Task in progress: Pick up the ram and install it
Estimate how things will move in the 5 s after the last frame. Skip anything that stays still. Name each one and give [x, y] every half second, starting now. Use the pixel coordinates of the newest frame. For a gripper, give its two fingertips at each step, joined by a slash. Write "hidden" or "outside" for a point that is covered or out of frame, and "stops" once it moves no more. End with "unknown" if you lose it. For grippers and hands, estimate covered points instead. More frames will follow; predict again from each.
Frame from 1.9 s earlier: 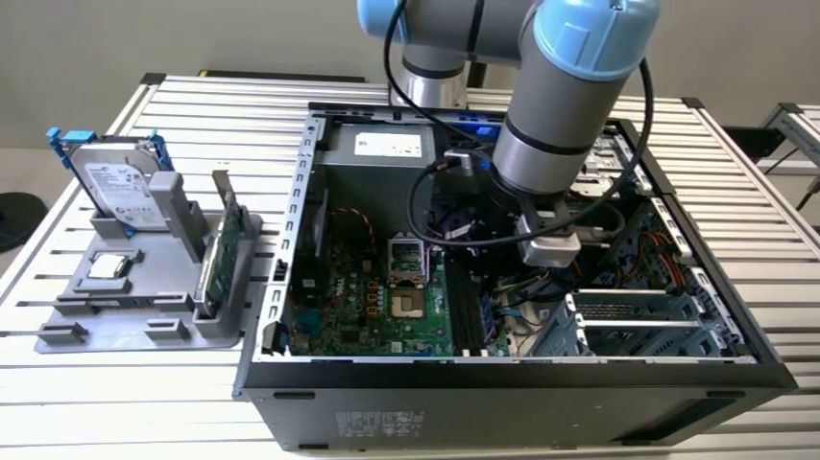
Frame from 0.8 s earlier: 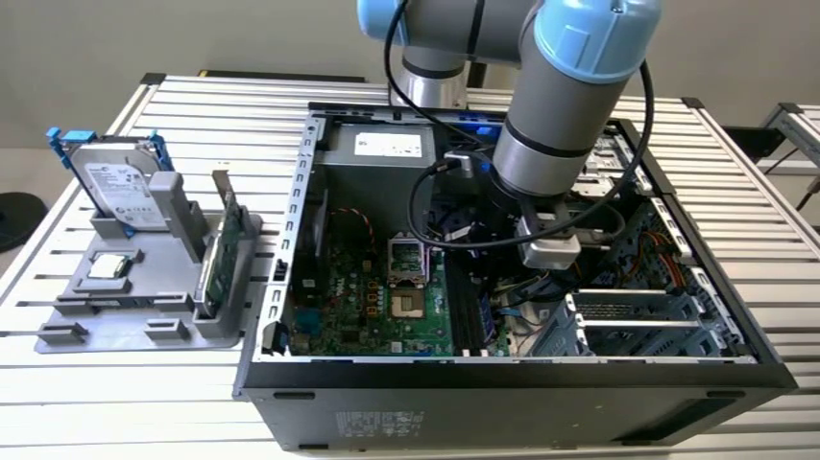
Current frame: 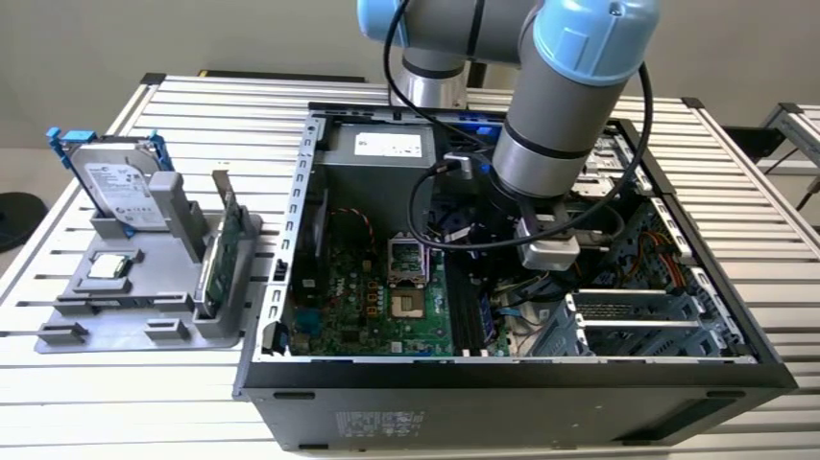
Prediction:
gripper: [482, 293]/[482, 293] [482, 293]/[482, 293] [482, 293]/[482, 293] [481, 293]/[481, 293] [479, 294]/[479, 294] [479, 294]/[479, 294] [478, 294]/[478, 294] [478, 295]/[478, 295] [446, 287]/[515, 289] stops

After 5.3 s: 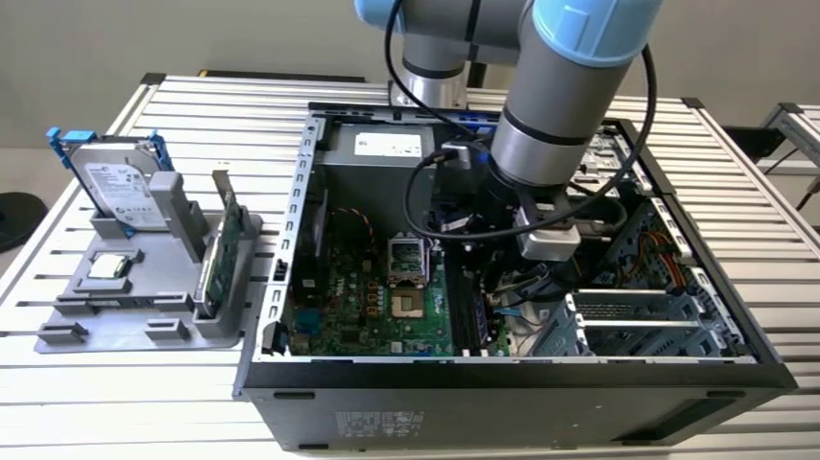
gripper: [448, 279]/[518, 282] [449, 272]/[522, 275] [484, 279]/[484, 279] stops

